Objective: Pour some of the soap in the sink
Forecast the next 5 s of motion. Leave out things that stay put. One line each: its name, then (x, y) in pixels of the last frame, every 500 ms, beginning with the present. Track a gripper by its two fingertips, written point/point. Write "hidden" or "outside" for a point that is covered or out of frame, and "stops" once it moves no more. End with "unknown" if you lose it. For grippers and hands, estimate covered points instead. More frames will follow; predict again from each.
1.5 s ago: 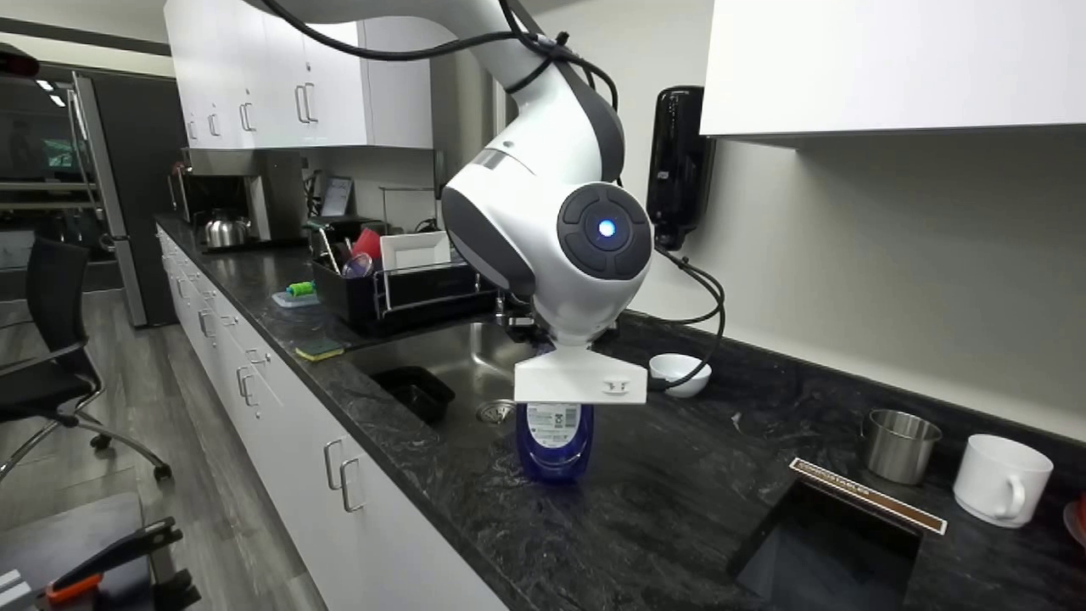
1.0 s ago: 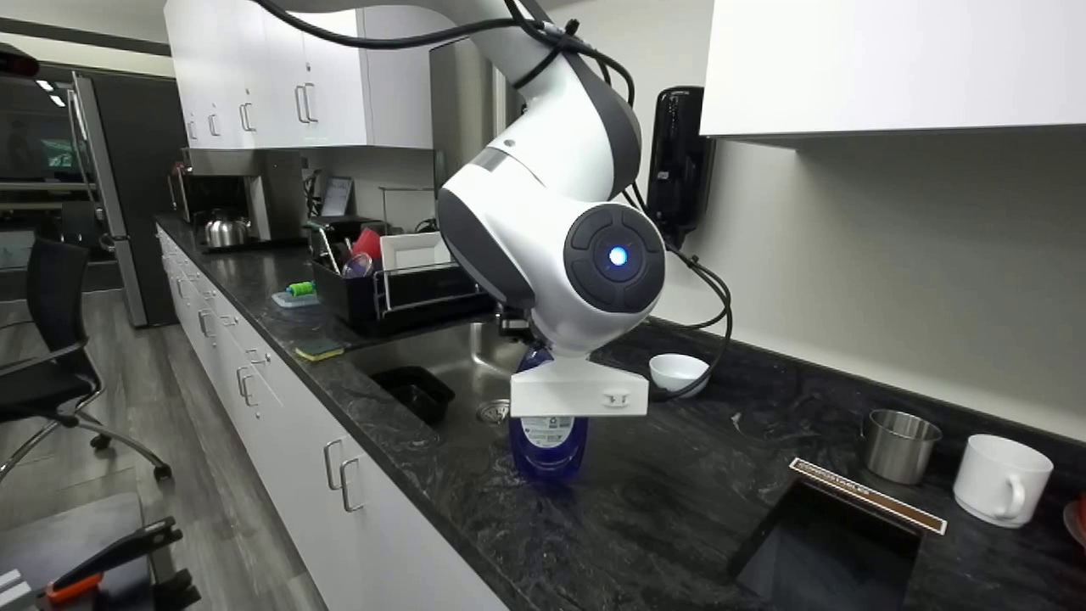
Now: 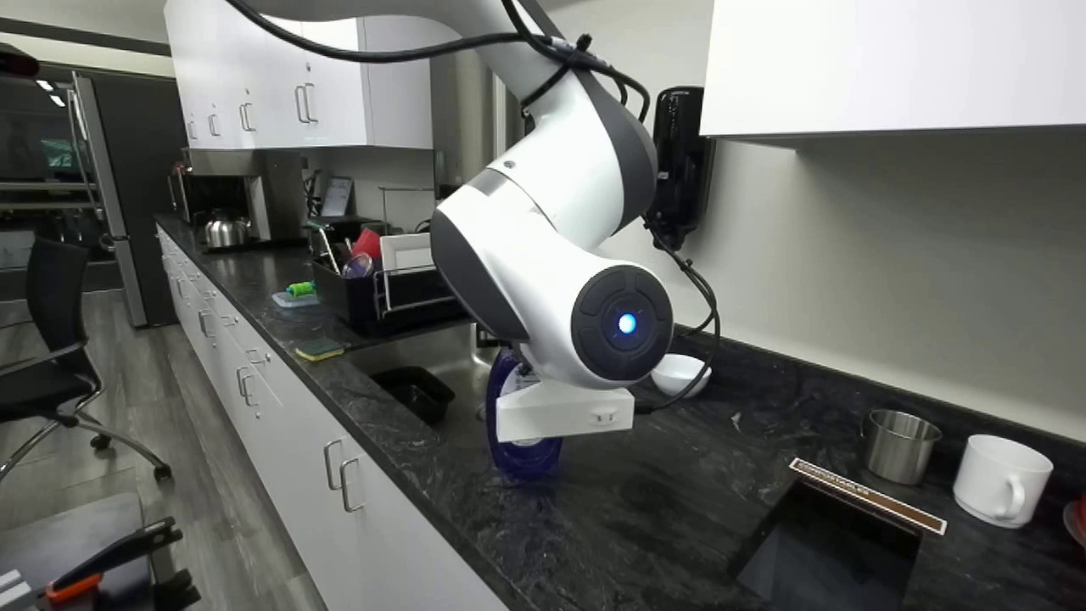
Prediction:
gripper: (542, 336)/(503, 339) (531, 343)/(492, 348) (529, 351)/(490, 356) (539, 349)/(491, 356) (552, 333)/(489, 342) (554, 336)/(491, 344) (560, 340)/(496, 347) (562, 349)/(497, 355) (571, 358)/(504, 365) (595, 375)/(525, 380) (619, 384)/(547, 385)

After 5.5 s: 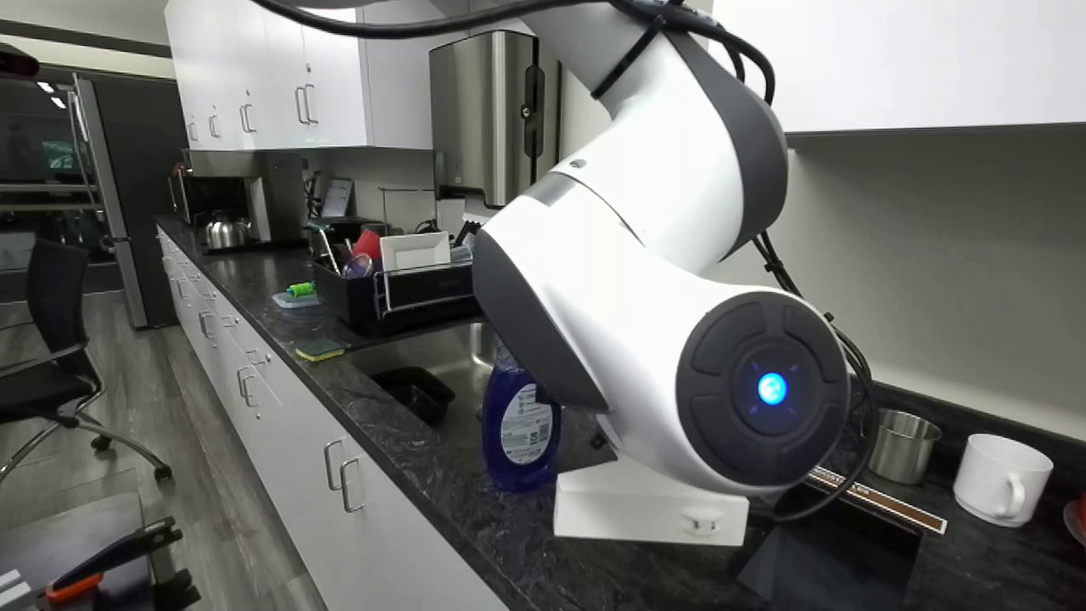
gripper: (642, 401)/(565, 397) (652, 410)/(574, 401) (641, 412)/(566, 402) (630, 426)/(557, 416) (631, 441)/(559, 429) (643, 453)/(571, 433) (652, 461)/(584, 432) (660, 471)/(596, 433) (658, 484)/(596, 441) (645, 499)/(581, 457) (645, 482)/(580, 441)

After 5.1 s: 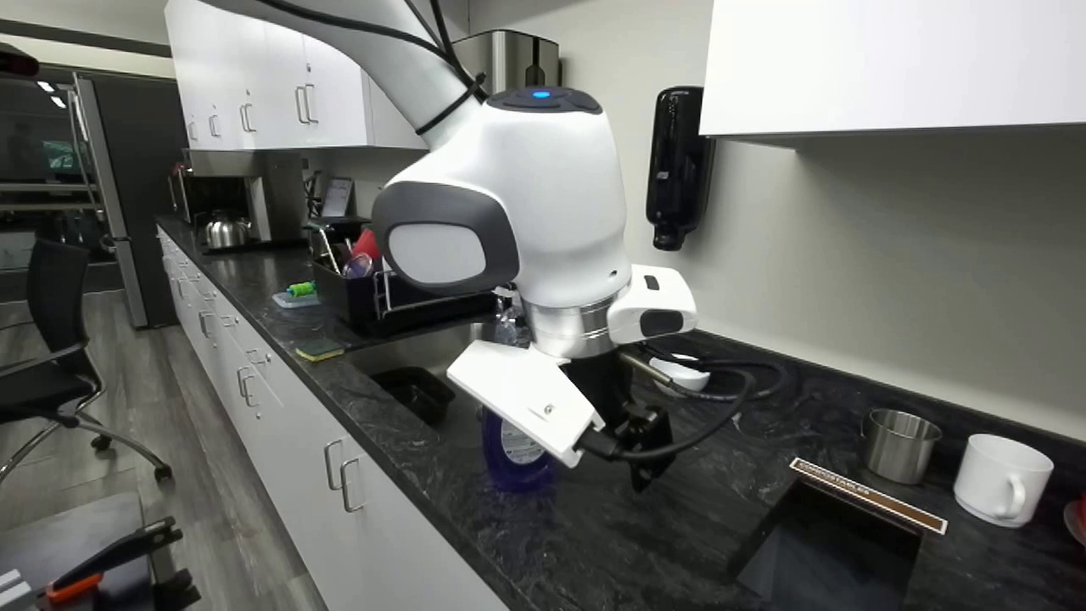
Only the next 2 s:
gripper: (645, 479)/(579, 439) (633, 459)/(564, 424) (625, 443)/(554, 412) (616, 425)/(544, 398) (598, 404)/(527, 379)

